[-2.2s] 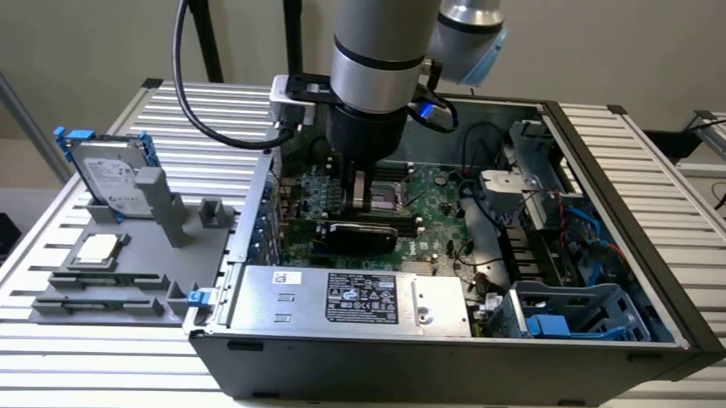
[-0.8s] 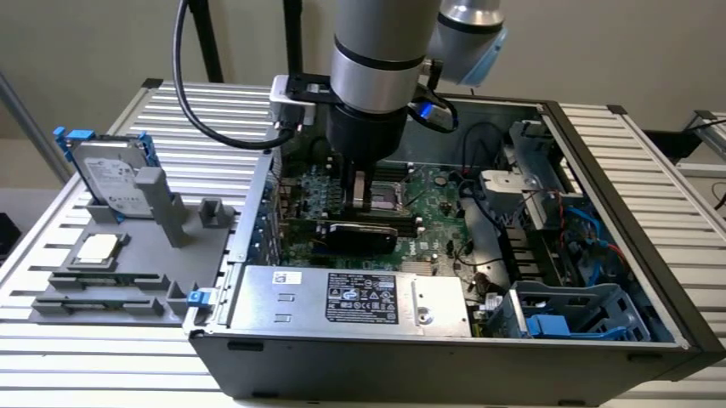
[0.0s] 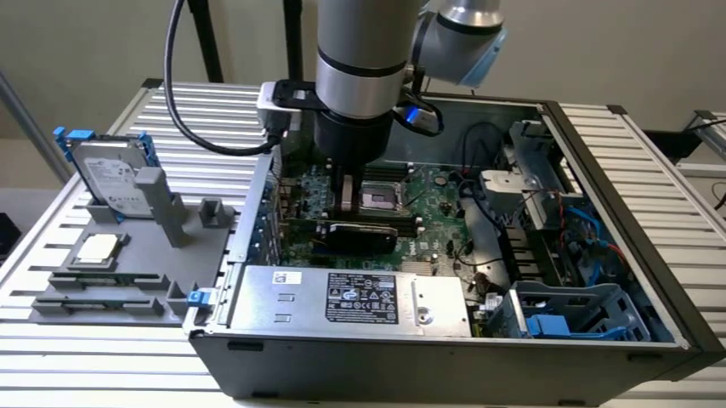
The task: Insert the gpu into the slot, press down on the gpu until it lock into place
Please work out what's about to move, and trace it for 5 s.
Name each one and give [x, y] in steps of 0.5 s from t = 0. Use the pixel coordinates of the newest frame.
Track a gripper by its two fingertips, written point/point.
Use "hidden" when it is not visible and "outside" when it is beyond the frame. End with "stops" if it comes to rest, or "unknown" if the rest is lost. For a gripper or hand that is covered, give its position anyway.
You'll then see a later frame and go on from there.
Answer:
gripper: [341, 213]/[341, 213] [341, 214]/[341, 215] [341, 215]/[341, 215] [341, 215]/[341, 216] [340, 217]/[340, 217] [340, 218]/[340, 218] [339, 210]/[339, 211] [339, 205]/[339, 206] [334, 205]/[334, 205] [325, 204]/[325, 204] [317, 203]/[317, 204]

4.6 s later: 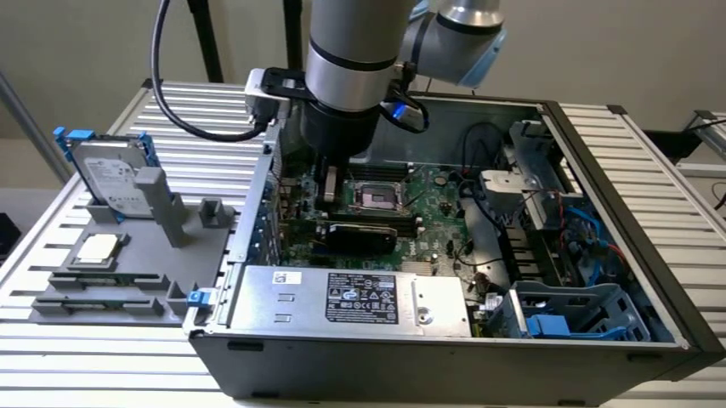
gripper: [323, 204]/[323, 204] [315, 203]/[315, 204] [308, 204]/[308, 204] [301, 205]/[301, 206] [294, 208]/[294, 209] [288, 208]/[288, 208] stops

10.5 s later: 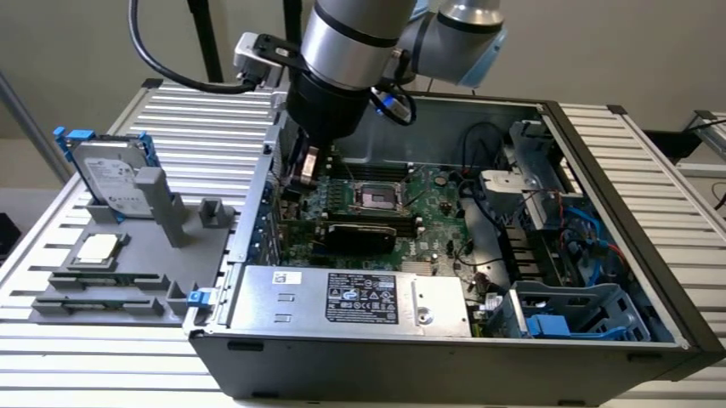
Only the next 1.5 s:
gripper: [291, 195]/[291, 195] [305, 197]/[305, 198] [319, 199]/[319, 200] [332, 201]/[332, 201]

